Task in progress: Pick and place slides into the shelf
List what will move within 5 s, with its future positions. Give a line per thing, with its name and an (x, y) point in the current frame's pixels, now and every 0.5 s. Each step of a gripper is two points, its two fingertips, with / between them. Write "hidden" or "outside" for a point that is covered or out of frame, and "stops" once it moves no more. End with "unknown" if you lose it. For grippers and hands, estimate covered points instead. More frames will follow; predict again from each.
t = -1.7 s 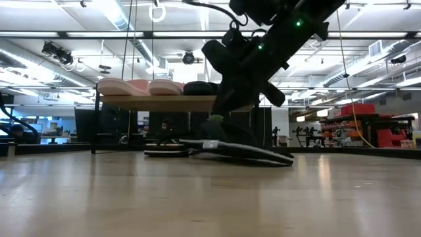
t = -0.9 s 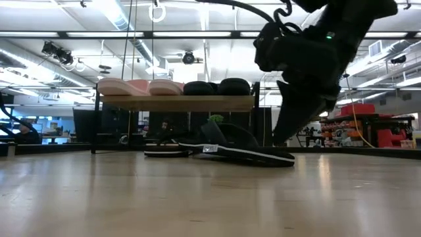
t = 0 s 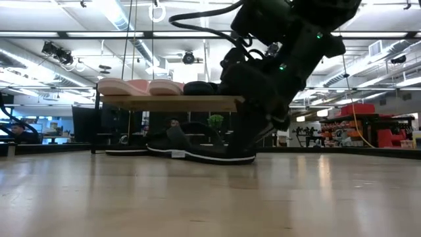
black flip-flop with white stripe: (201, 145) (201, 145) (201, 145) (210, 146) (235, 149) (241, 148) (239, 149) (225, 150) stops
robot's right gripper: (229, 159)/(229, 159) (227, 127)/(227, 127) (213, 134)/(213, 134) (213, 160)/(213, 160) (247, 153)/(247, 153) (236, 144)/(236, 144) (229, 145)/(229, 146) (201, 113)/(201, 114) (236, 104)/(236, 104) (247, 105)/(246, 106) (289, 101)/(262, 102)

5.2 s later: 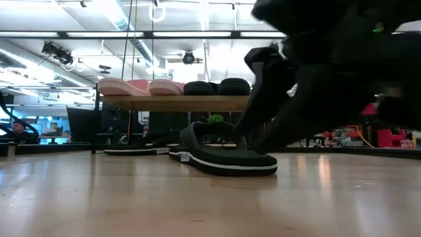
black flip-flop with white stripe: (222, 150) (217, 150) (201, 149) (206, 146) (217, 145) (234, 145) (238, 145) (238, 145) (238, 145) (238, 145) (233, 145)
robot's left gripper: outside outside outside outside outside outside outside (121, 62)/(121, 62) (142, 137)/(142, 137) (135, 142)/(135, 142) (124, 148)/(125, 148)
robot's right gripper: (260, 145)/(239, 130) (239, 178)/(227, 162) (210, 178)/(210, 175) (201, 156)/(201, 156) (213, 159)/(213, 159) (244, 152)/(244, 152) (226, 133)/(228, 131) (259, 25)/(257, 30) outside outside outside

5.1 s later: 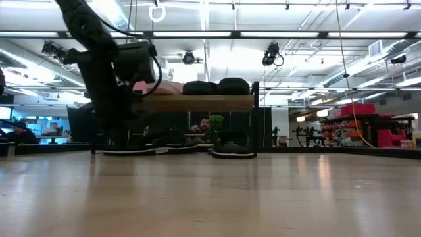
black flip-flop with white stripe: (151, 144) (163, 144) (166, 144) (171, 144) (175, 145) (180, 145) stops
robot's left gripper: (125, 150)/(125, 150) (167, 137)/(168, 137) (164, 147)/(164, 147) (182, 147)/(183, 147) (188, 149)/(188, 149) (195, 145)/(195, 145) (194, 146)/(194, 146) (209, 104)/(211, 102) outside outside outside
robot's right gripper: outside outside outside outside outside outside outside outside outside (345, 7)/(342, 10) (368, 7)/(365, 10)

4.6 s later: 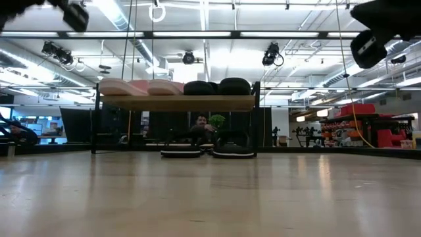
robot's left gripper: outside outside outside outside outside (74, 0)/outside (75, 25)/(72, 21) stops
robot's right gripper: (354, 8)/(351, 11) (364, 17)/(362, 20) (361, 24)/(359, 26) (366, 33)/(364, 35) (376, 28)/(373, 31) (376, 20)/(372, 23) stops

